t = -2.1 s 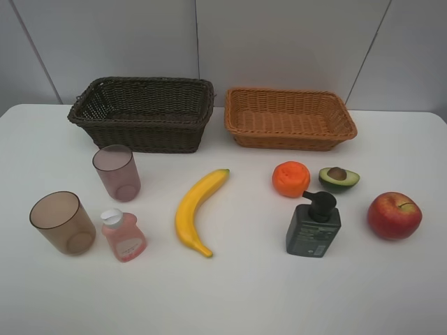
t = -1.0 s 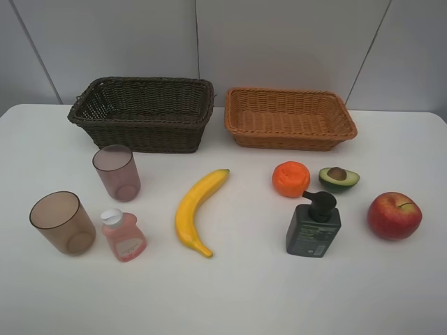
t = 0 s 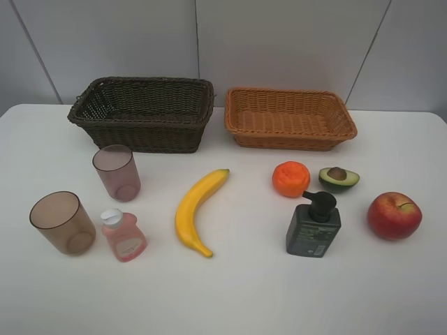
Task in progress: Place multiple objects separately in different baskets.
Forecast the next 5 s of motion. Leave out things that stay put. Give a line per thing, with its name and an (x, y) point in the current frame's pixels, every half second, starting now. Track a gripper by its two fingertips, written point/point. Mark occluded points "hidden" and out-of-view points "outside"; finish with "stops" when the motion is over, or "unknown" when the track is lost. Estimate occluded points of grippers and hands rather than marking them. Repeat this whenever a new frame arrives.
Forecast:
gripper: outside outside outside outside (419, 211)/(429, 200) (412, 215)/(422, 200) (402, 220)/(411, 201) (393, 227)/(402, 200) (386, 237)/(395, 199) stops

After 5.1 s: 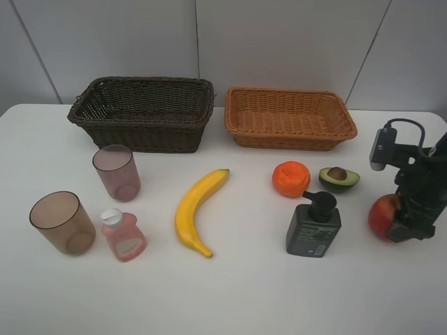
red apple: (395, 218) (395, 210) (399, 191) (401, 149) (384, 109) (356, 103) (326, 107) (322, 109) (318, 111) (301, 116) (273, 119)
gripper: (388, 236)/(395, 200) (388, 228)/(397, 194) (392, 207)/(401, 175) (393, 164)/(403, 134) (375, 125)/(387, 98) (346, 118)/(357, 93) (316, 119)/(326, 98) (313, 120)/(322, 100) (312, 119)/(321, 99) (310, 117)/(317, 99) (308, 117)/(317, 98)

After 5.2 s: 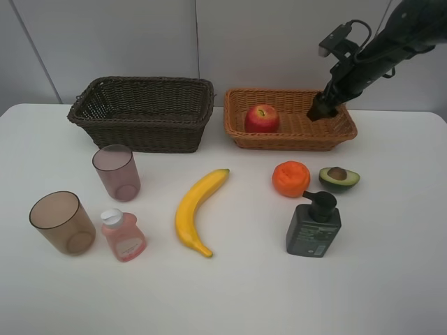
gripper: (307, 117)/(316, 98) (320, 107)/(328, 88) (337, 126)/(346, 105) (343, 158)/(352, 137) (338, 178)/(346, 158) (327, 187)/(336, 167) (324, 193)/(332, 171) (325, 194)/(331, 173) (325, 193)/(332, 173) (326, 193)/(332, 174) (333, 186)/(339, 167)

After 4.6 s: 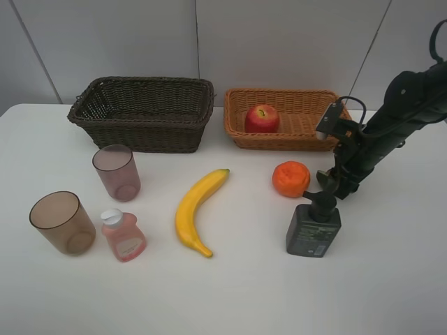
avocado half: (335, 182) (343, 173) (350, 144) (348, 97) (330, 85) (319, 99) (318, 101) (299, 112) stops
gripper: (326, 193)/(332, 174) (333, 184)/(340, 165) (341, 154)/(348, 135) (340, 108)/(346, 88) (328, 97)/(330, 77) (318, 114)/(320, 94) (317, 115)/(319, 96) (311, 117)/(313, 101) (311, 110)/(315, 94) (315, 100)/(321, 84) (321, 92)/(330, 75)

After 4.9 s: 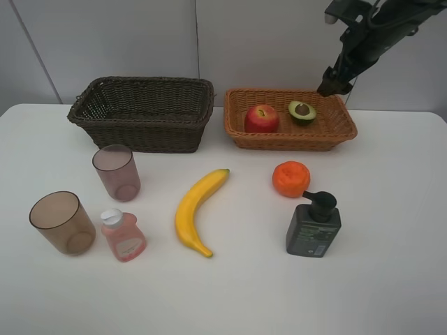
gripper: (318, 92)/(325, 75) (333, 93)/(343, 73) (356, 106)/(370, 82) (357, 141)/(369, 115) (342, 185)/(345, 158) (325, 219)/(322, 191) (315, 237)/(312, 207) (311, 244)/(312, 212) (312, 242)/(312, 214) (312, 238)/(313, 215) (318, 239)/(319, 219)

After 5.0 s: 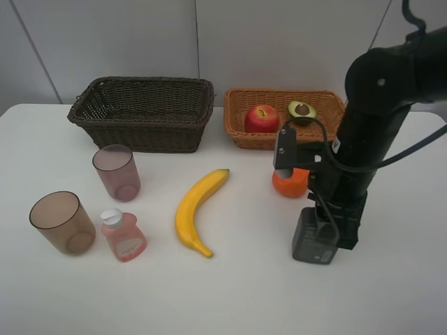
dark pump bottle: (319, 230) (305, 181) (290, 131) (248, 94) (207, 74) (195, 79) (184, 83) (179, 90) (166, 99) (160, 107) (154, 115)
gripper: (318, 239)/(319, 219) (306, 190)/(305, 169) (294, 141)/(291, 119) (252, 99)/(249, 81) (209, 82)/(207, 66) (198, 88)/(196, 70) (188, 94)/(184, 75) (186, 102)/(180, 80) (187, 96)/(184, 80) (184, 93)/(183, 77) (180, 89)/(183, 74)

